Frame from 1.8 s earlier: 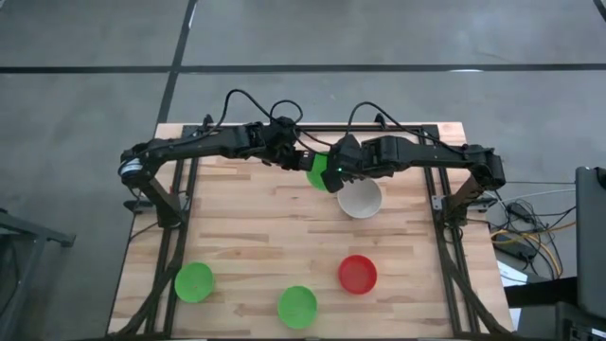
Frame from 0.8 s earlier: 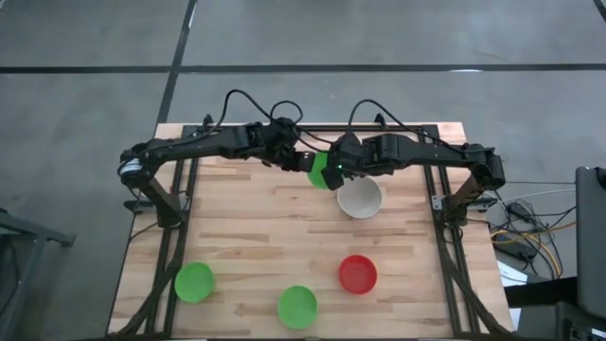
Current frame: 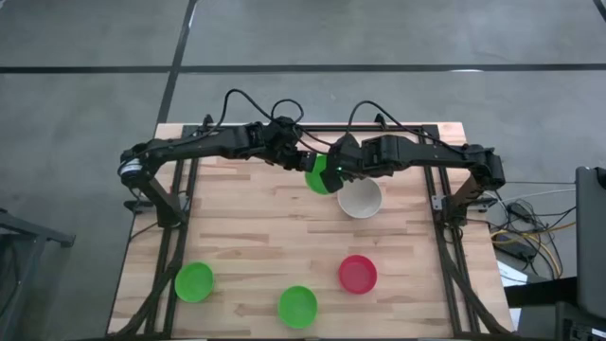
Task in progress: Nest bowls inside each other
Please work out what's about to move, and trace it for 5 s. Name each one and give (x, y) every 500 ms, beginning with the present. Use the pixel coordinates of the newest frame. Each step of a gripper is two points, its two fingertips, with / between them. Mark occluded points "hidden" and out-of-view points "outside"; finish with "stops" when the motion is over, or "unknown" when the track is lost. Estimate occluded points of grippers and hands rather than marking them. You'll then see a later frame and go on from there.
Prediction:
green bowl: (322, 174) (328, 179) (332, 172) (338, 170) (344, 174) (348, 179) (352, 184) (356, 190) (358, 195) stops
robot's left gripper: (309, 163)/(312, 164) (308, 163)/(312, 164) (302, 167)/(306, 168) (301, 163)/(304, 164) (305, 161)/(308, 162) (307, 160)/(310, 162) (302, 163)/(304, 165) (292, 163)/(294, 165) stops
robot's right gripper: (341, 167)/(341, 167) (344, 169)/(344, 169) (349, 164)/(349, 164) (353, 160)/(353, 159) (357, 166)/(357, 166) (364, 174)/(364, 174) (367, 177)/(367, 177) (372, 186)/(372, 186) (375, 192)/(375, 192) (374, 192)/(374, 192) (369, 194)/(369, 194)

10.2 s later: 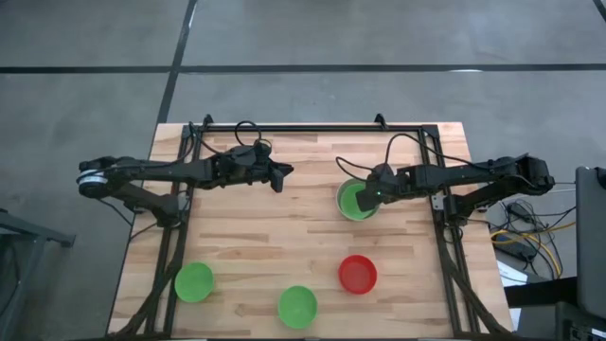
robot's left gripper: (291, 165)/(293, 167) (291, 165)/(293, 167) (291, 165)/(293, 167) (292, 168)/(294, 169) (294, 165)/(296, 167) (295, 162)/(297, 164) (296, 160)/(298, 162) (298, 172)/(299, 174) (292, 185)/(293, 188) (257, 204)/(257, 207) (223, 217)/(223, 220)
robot's right gripper: (368, 195)/(371, 194) (368, 193)/(373, 191) (369, 188)/(373, 187) (362, 185)/(365, 183) (352, 194)/(354, 192) (342, 207)/(344, 205) (343, 216)/(344, 213) (342, 205)/(343, 202) (350, 199)/(351, 196) (347, 196)/(348, 193) (346, 195)/(347, 192)

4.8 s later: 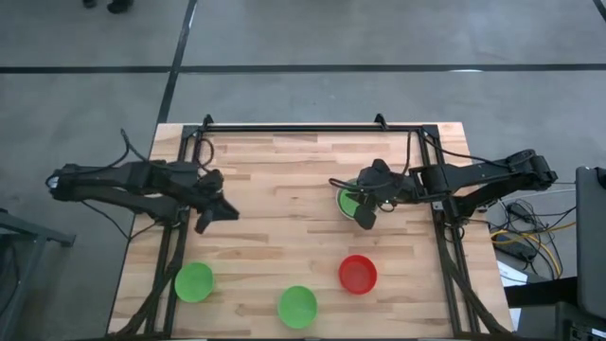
robot's left gripper: (238, 213)/(238, 217) (209, 224)/(209, 227) (213, 219)/(212, 222) (223, 230)/(222, 233) (217, 228)/(216, 230) (221, 199)/(221, 202) (219, 200)/(219, 202) (203, 218)/(202, 221) (201, 212)/(200, 215) (211, 210)/(211, 213) (216, 206)/(216, 209)

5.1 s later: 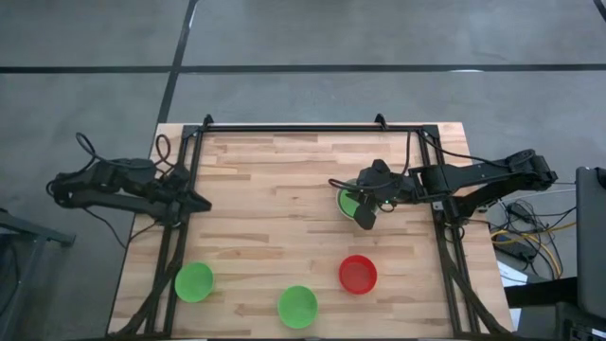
robot's left gripper: (217, 207)/(217, 210) (216, 224)/(214, 227) (201, 251)/(198, 255) (191, 253)/(188, 256) (188, 260)/(185, 264) (191, 264)/(188, 267) (196, 263)/(194, 266) (197, 236)/(195, 241) (199, 229)/(196, 233) (193, 246)/(188, 250) (172, 263)/(166, 267)

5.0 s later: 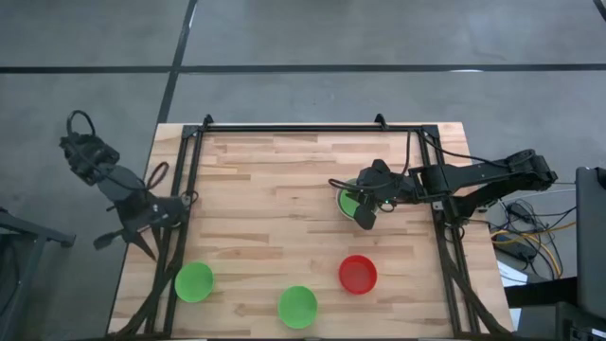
robot's left gripper: (172, 263)/(166, 267) (195, 278)/(189, 281) (211, 276)/(207, 281) (204, 267)/(203, 271) (202, 265)/(200, 270) (200, 261)/(198, 265) (199, 260)/(198, 264) (200, 263)/(199, 267) stops

